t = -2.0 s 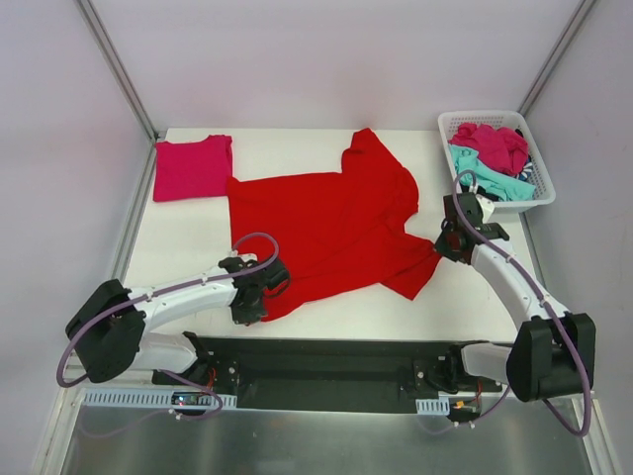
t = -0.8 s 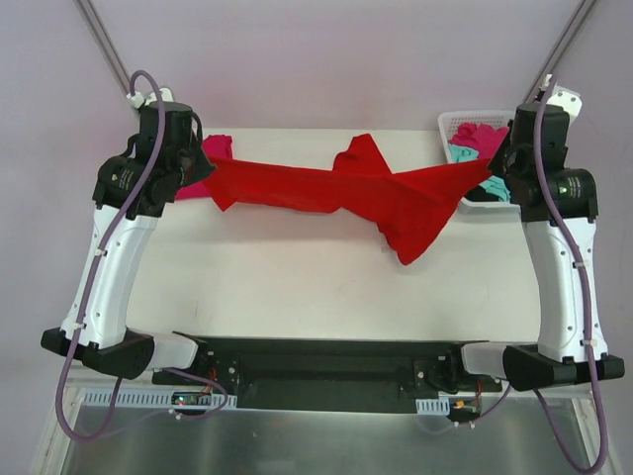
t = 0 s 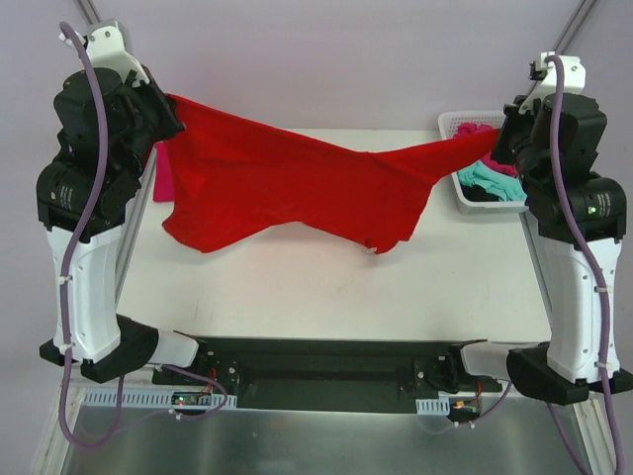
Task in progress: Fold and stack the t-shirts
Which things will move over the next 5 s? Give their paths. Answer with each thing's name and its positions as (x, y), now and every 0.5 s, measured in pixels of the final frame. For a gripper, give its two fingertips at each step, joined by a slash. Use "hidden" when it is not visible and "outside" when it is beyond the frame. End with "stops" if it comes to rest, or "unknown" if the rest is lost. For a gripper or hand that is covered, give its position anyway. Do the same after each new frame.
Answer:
red t-shirt: (295, 181) (296, 192) (289, 286) (287, 305) (302, 270) (317, 249) stops
robot's left gripper: (167, 98)/(169, 98) (121, 124)/(122, 124) (37, 214)/(38, 214) (75, 155)/(76, 155) (230, 143)/(231, 143) (243, 101)/(273, 94) (235, 126)/(270, 120) (221, 191)/(257, 185) (188, 195)/(218, 178) stops
robot's right gripper: (505, 129)/(505, 129) (554, 135)/(554, 135) (590, 233)/(590, 233) (562, 189)/(562, 189) (457, 166)/(457, 166) (417, 140)/(431, 141) (410, 139)/(427, 139) (375, 223)/(390, 220) (343, 269)/(355, 263) (342, 257)/(354, 253) (320, 293)/(330, 287)

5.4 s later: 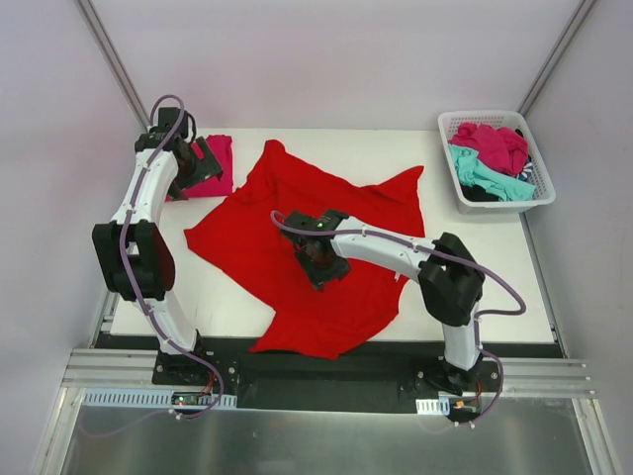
robot's left gripper: (186, 196)/(216, 179) (197, 180)/(230, 168) (252, 181)/(283, 183) (239, 187)/(268, 192) (235, 190)/(265, 192) (229, 193)/(259, 192) (220, 193)/(250, 191) (221, 191)/(251, 188) (221, 170)/(252, 168) stops
robot's right gripper: (324, 288)/(339, 279) (341, 244)/(357, 241) (388, 220)/(403, 222) (370, 243)/(386, 244) (358, 260)/(374, 260) (358, 264)/(373, 263) (365, 266)/(380, 266) (361, 261)/(375, 261) (374, 229)/(388, 231) (383, 226)/(397, 228) (392, 234)/(406, 235)

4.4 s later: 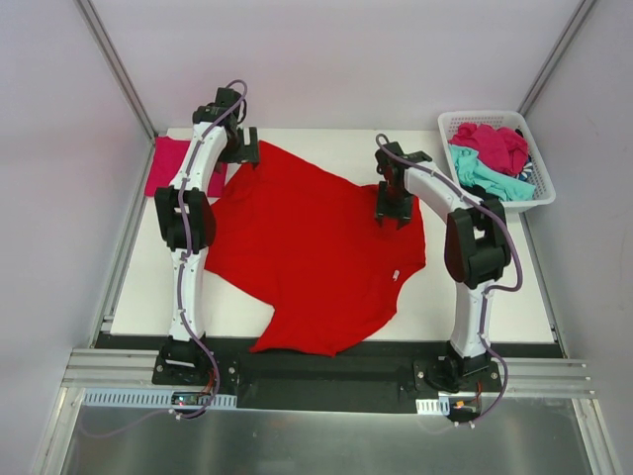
robot's left gripper: (221, 170)/(253, 168) (219, 170)/(251, 168) (220, 172)/(251, 170) (221, 170)/(253, 169) (233, 177)/(265, 178) (229, 170)/(262, 171) stops
robot's right gripper: (383, 226)/(397, 228) (390, 234)/(404, 234) (406, 212)/(409, 212) (412, 204)/(417, 205) (410, 221)/(414, 221) (407, 234)/(412, 235) (405, 203)/(410, 204) (407, 213)/(412, 213) (410, 219)/(415, 219) (404, 219)/(409, 219) (403, 217)/(408, 217)

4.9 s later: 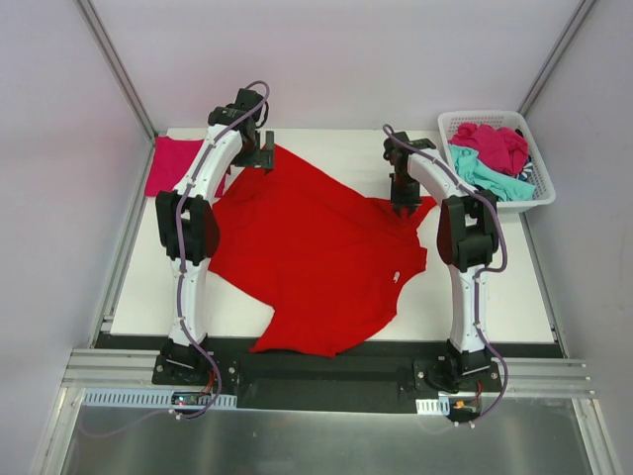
robot's left gripper: (231, 171)/(264, 173) (230, 171)/(264, 173) (229, 173)/(262, 174) (229, 173)/(262, 174) (228, 171)/(262, 173) (228, 171)/(261, 173) (225, 166)/(259, 168) (229, 167)/(264, 170) (229, 168)/(264, 171) (238, 186)/(272, 192) (238, 197)/(271, 203)
robot's right gripper: (403, 217)/(408, 217) (401, 220)/(406, 220) (400, 222)/(405, 222) (402, 223)/(402, 223) (407, 214)/(407, 214) (409, 187)/(409, 187) (404, 186)/(405, 186) (387, 165)/(396, 165) (387, 192)/(395, 192) (395, 209)/(402, 209) (386, 237)/(394, 236)

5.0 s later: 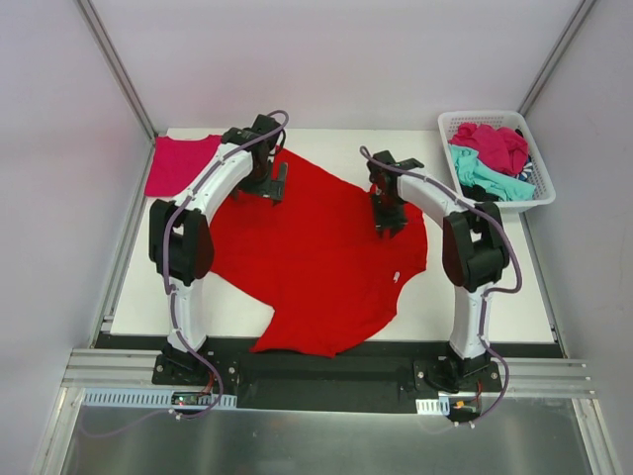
red t-shirt: (314, 247) (314, 247) (314, 247) (316, 248) (329, 248) (335, 248) (336, 248) (336, 248) (338, 248) (343, 247) (349, 244)
robot's left gripper: (238, 198)/(271, 204) (233, 200)/(267, 203) (215, 190)/(249, 188) (213, 191)/(247, 189) (212, 191)/(246, 189) (212, 190)/(247, 188) (221, 189)/(257, 188) stops
robot's right gripper: (382, 237)/(390, 236) (356, 254)/(364, 252) (359, 273)/(367, 271) (362, 275)/(369, 274) (385, 273)/(393, 272) (402, 253)/(409, 253) (369, 254)/(377, 252) (357, 292)/(364, 289) (363, 303)/(371, 301) (381, 294)/(389, 293) (394, 286)/(402, 286)

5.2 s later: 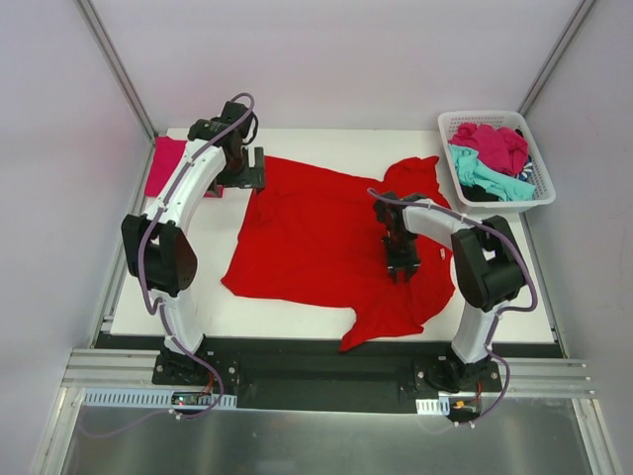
robot's left gripper: (219, 194)/(255, 193) (228, 206)/(264, 207) (248, 249)/(283, 258) (247, 260)/(282, 268) (261, 210)/(295, 211) (270, 207)/(301, 206) (260, 196)/(290, 190) (255, 211)/(286, 206) (253, 221)/(288, 220) (251, 246)/(284, 247) (254, 237)/(286, 235)
robot's right gripper: (398, 281)/(406, 281) (402, 273)/(410, 272) (388, 287)/(397, 285) (397, 297)/(406, 296) (400, 237)/(408, 238) (434, 230)/(441, 232) (431, 226)/(439, 228) (428, 228)/(435, 230) (401, 258)/(410, 258) (398, 277)/(406, 277) (404, 261)/(412, 262)

